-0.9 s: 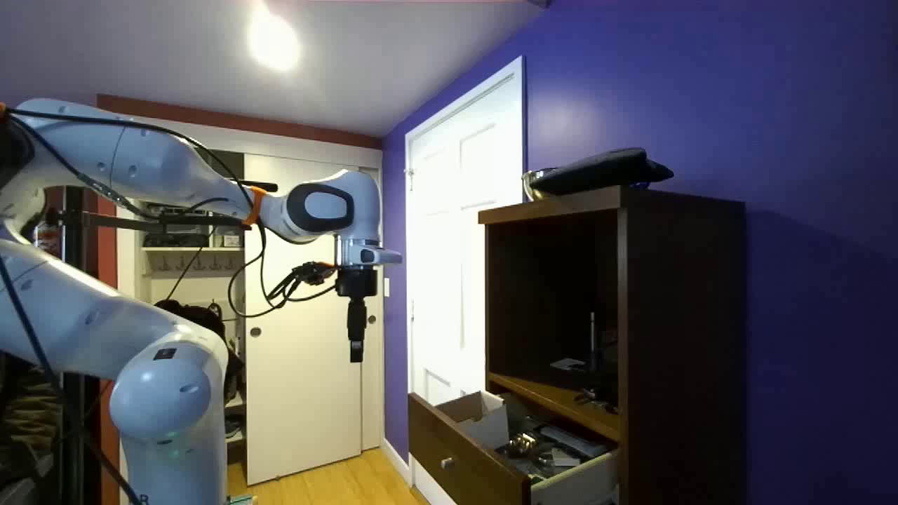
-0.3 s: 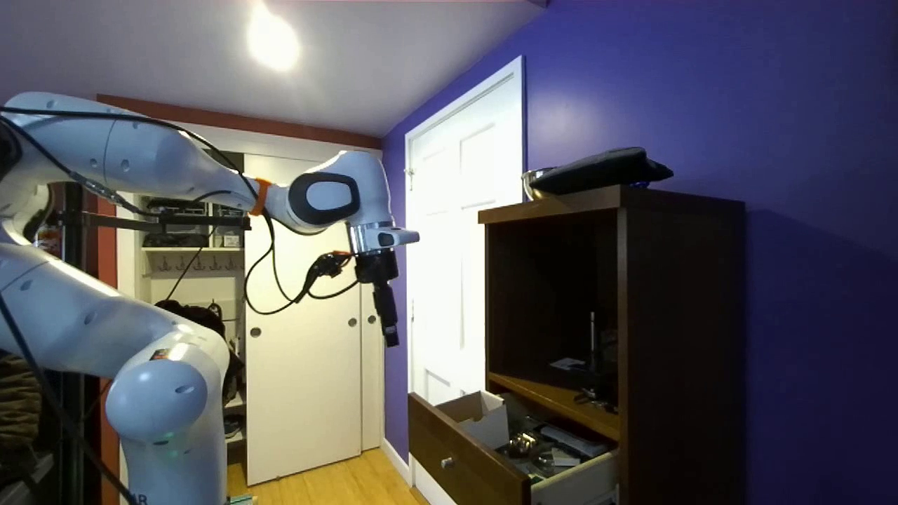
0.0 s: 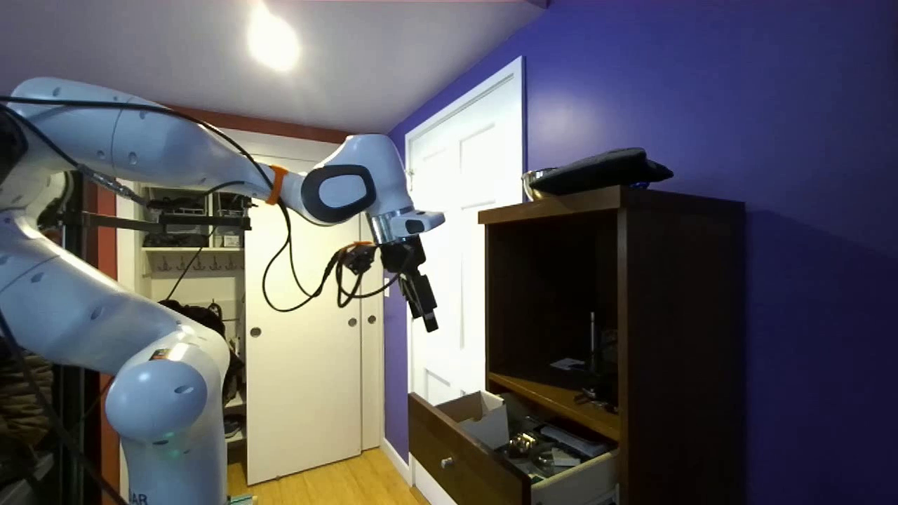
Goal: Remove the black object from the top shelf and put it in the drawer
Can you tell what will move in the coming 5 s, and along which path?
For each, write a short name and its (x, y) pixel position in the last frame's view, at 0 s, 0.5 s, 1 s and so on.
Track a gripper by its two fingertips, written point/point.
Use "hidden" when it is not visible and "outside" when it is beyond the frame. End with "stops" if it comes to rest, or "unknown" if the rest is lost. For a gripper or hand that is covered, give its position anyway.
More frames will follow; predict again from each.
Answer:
small black object: (586, 397) (586, 397) (586, 397) (586, 397) (586, 397) (586, 397) (586, 397) (586, 397) (587, 396) (583, 387) (538, 387)
gripper: (433, 330)/(420, 318) (445, 336)/(429, 323) (452, 344)/(434, 331) (512, 390)/(484, 376) (559, 383)/(527, 370) (565, 393)/(533, 374) (569, 398)/(540, 380) (574, 402)/(555, 390) (578, 399)/(568, 393) (576, 384)/(575, 384) (534, 373)/(533, 372)

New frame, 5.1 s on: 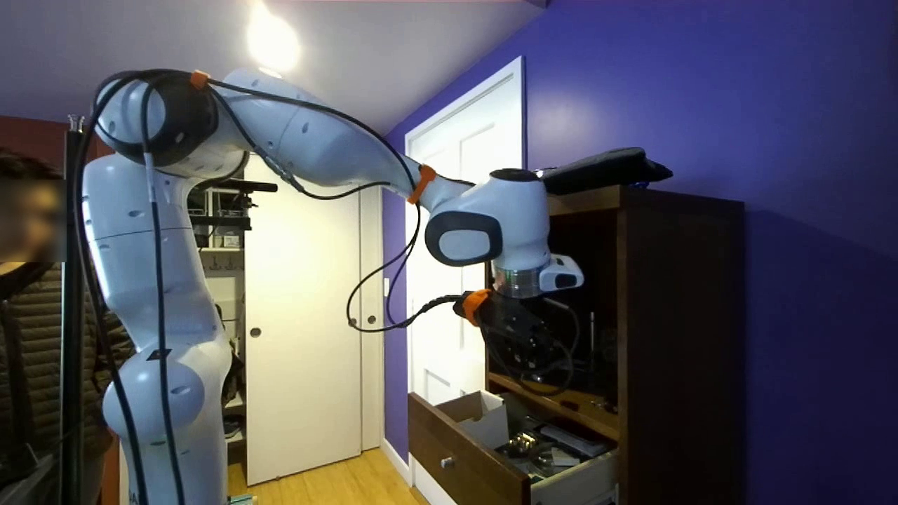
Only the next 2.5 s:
small black object: (530, 387) (512, 403) (522, 425) (531, 442) (533, 450) (534, 456)
gripper: (528, 375)/(527, 375) (506, 396)/(505, 395) (529, 420)/(528, 420) (537, 445)/(536, 444) stops

